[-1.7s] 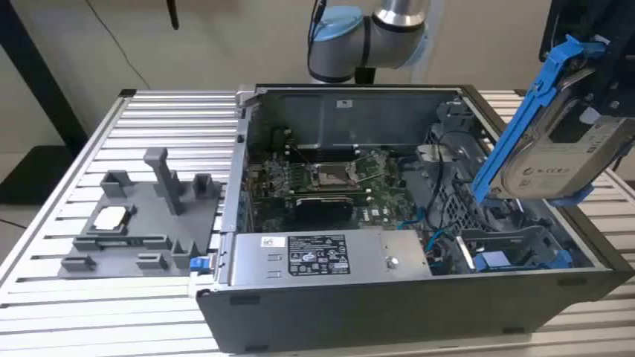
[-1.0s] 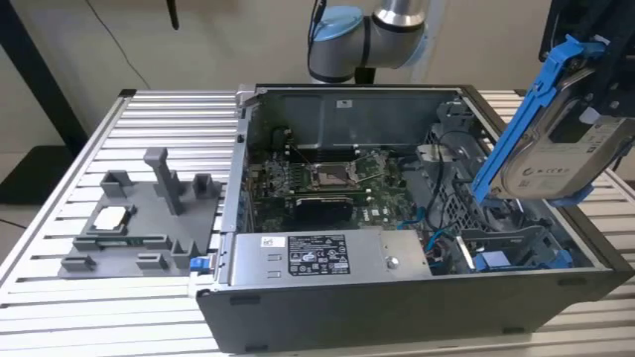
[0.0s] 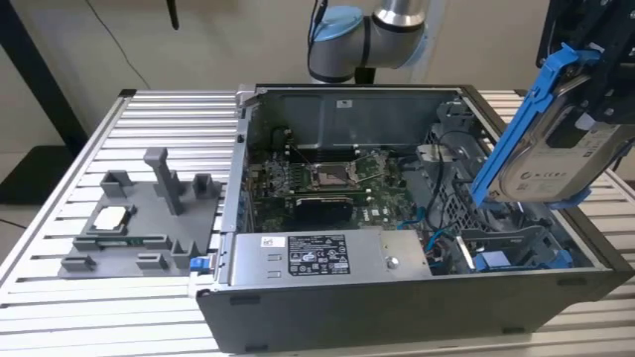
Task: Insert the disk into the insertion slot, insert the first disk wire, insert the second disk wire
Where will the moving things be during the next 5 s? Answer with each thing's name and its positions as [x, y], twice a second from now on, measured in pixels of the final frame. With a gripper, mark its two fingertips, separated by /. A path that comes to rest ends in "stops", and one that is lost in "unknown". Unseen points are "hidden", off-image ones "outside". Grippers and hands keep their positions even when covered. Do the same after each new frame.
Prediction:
hard disk in blue caddy: [563, 137] [562, 138] [561, 139] [561, 140] [560, 144] [559, 148] [558, 152] [557, 156] stops
gripper: [541, 128]/[557, 143] [541, 128]/[557, 144] [541, 129]/[557, 145] [540, 130]/[556, 146] [538, 134]/[553, 150] [538, 139]/[553, 155] [539, 143]/[555, 159] [539, 147]/[554, 163] stops

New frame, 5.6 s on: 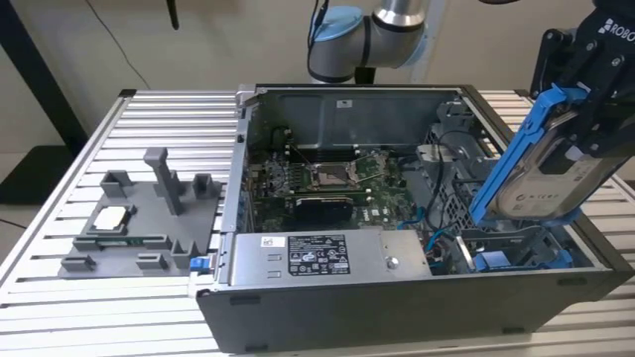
hard disk in blue caddy: [554, 164] [552, 166] [550, 167] [548, 170] [546, 173] [544, 177] [542, 180] [541, 184] [539, 187] [537, 191] [536, 195]
gripper: [535, 153]/[550, 170] [534, 155]/[549, 171] [533, 157]/[547, 173] [532, 159]/[546, 175] [530, 162]/[544, 178] [528, 166]/[542, 182] [526, 169]/[539, 185] [524, 172]/[538, 188] [522, 175]/[535, 191] [521, 178]/[534, 195] [522, 182]/[535, 199]

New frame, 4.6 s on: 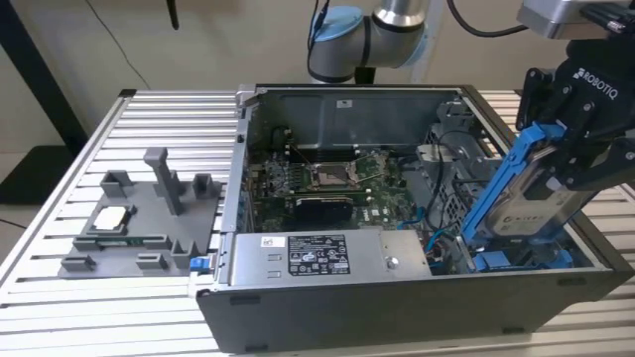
gripper: [522, 179]/[535, 196] [522, 183]/[535, 200] [521, 186]/[534, 202] [521, 186]/[534, 203] [521, 186]/[534, 203] [521, 187]/[533, 203] [519, 190]/[532, 206] [520, 192]/[532, 209] [522, 193]/[534, 209] [524, 189]/[537, 206] [526, 190]/[539, 206]

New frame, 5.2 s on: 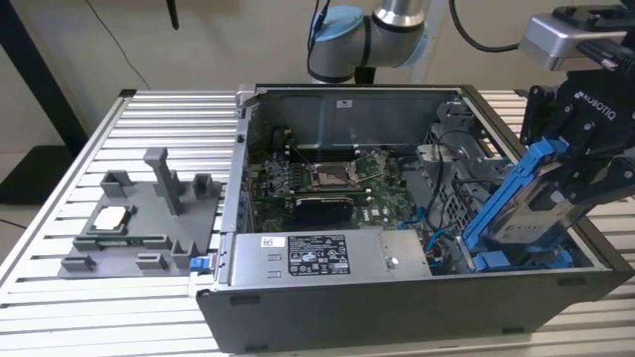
hard disk in blue caddy: [538, 203] [522, 225] [506, 248] [490, 270] stops
gripper: [527, 191]/[540, 207] [525, 195]/[538, 211] [520, 200]/[532, 216] [520, 192]/[537, 215] [524, 186]/[541, 208] [523, 185]/[539, 207] [522, 184]/[539, 206] [522, 184]/[539, 206] [520, 181]/[536, 203] [515, 177]/[531, 198] [509, 174]/[524, 194]

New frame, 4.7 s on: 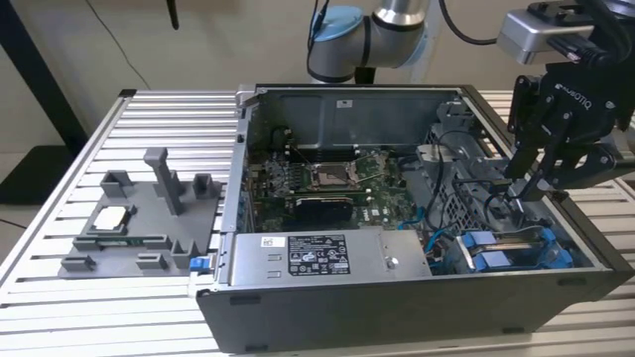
gripper: [512, 176]/[528, 196] [507, 172]/[522, 193] [505, 170]/[519, 190] [505, 170]/[519, 190] [503, 169]/[517, 189] [502, 169]/[516, 189] [500, 171]/[513, 190] [497, 173]/[510, 193] [494, 176]/[506, 195] [497, 183]/[502, 190] [497, 184]/[501, 189]

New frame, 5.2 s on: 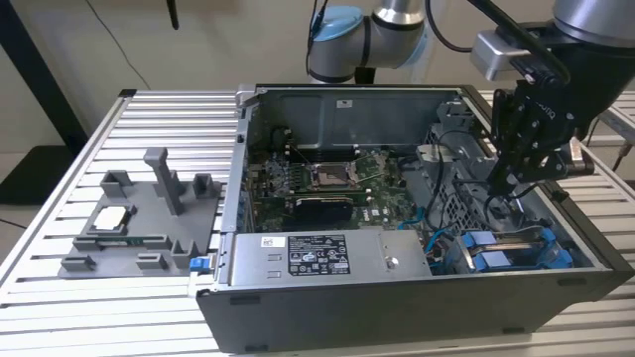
gripper: [497, 184]/[501, 190] [497, 185]/[501, 191] [498, 186]/[502, 192] [499, 188]/[503, 194] [500, 190]/[504, 196] [500, 192]/[504, 198] [500, 194]/[504, 200] [501, 197]/[505, 203] [504, 199]/[508, 205] [506, 202]/[510, 208] [508, 204]/[512, 210]

